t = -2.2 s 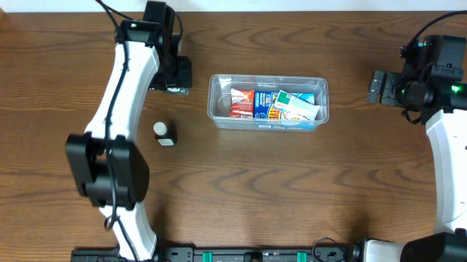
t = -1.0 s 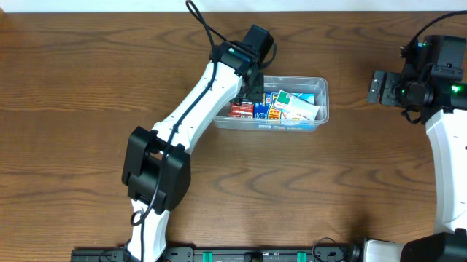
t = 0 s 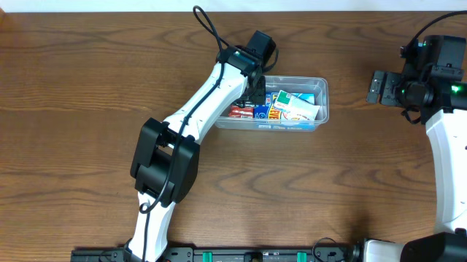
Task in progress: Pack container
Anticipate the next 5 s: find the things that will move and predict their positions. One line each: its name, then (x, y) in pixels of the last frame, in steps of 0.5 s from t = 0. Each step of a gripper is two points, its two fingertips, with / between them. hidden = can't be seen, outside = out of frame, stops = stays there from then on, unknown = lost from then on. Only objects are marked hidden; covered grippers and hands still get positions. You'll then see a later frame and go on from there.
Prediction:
small dark bottle with white cap: hidden (165, 133) (165, 133) (165, 133) (165, 133) (165, 133) (165, 133) (167, 133) (170, 131) (171, 125) (195, 98)
robot's left gripper: (238, 98)/(258, 98) (238, 103)/(258, 104) (235, 103)/(260, 104) (233, 98)/(265, 100) (176, 89)/(215, 87) (144, 119)/(180, 112) (155, 132)/(186, 126) (158, 131)/(176, 126) (163, 126)/(172, 124) (164, 119)/(173, 118) (192, 90)/(201, 93)

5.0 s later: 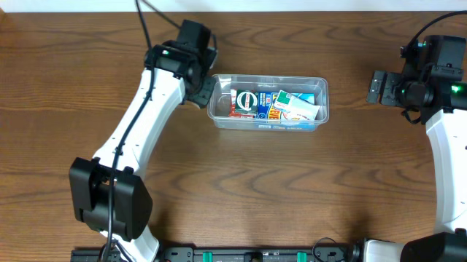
small dark bottle with white cap: (195, 98) hidden hidden hidden hidden hidden hidden hidden hidden hidden (220, 104)
robot's left gripper: (192, 90)/(201, 93) (190, 66)/(199, 72) (219, 80)/(224, 89) (223, 87)/(228, 95) (227, 92)/(231, 100) (228, 97)/(232, 105) (221, 92)/(229, 108) (219, 86)/(231, 110) (203, 63)/(234, 92) (169, 103)/(212, 120) (133, 111)/(178, 116)

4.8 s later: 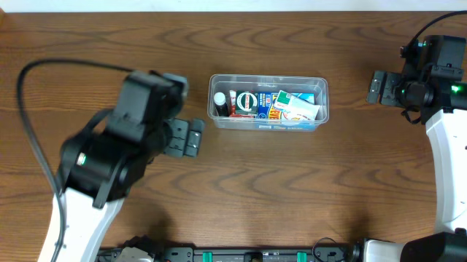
robot's left gripper: (155, 115)/(199, 127) (103, 136)/(149, 133) (110, 139)/(153, 139) (123, 144)/(163, 145) (126, 148)/(164, 148) stops
robot's right gripper: (373, 85)/(414, 92) (373, 85)/(414, 92) (373, 85)/(414, 92) (373, 85)/(414, 92) (373, 85)/(414, 92) (373, 85)/(414, 92) (373, 85)/(414, 92) (369, 78)/(416, 80) (364, 112)/(419, 105) (363, 116)/(417, 109) (355, 133)/(404, 126)

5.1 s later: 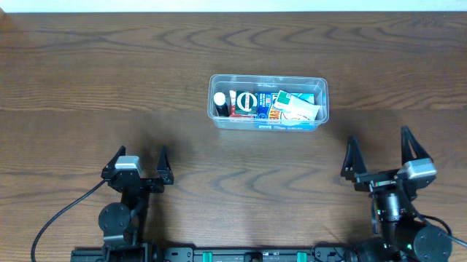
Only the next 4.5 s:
robot's right gripper: (354, 135)/(403, 128) (340, 141)/(384, 134) (330, 147)/(370, 141) (328, 150)/(366, 144) (332, 149)/(371, 145) stops

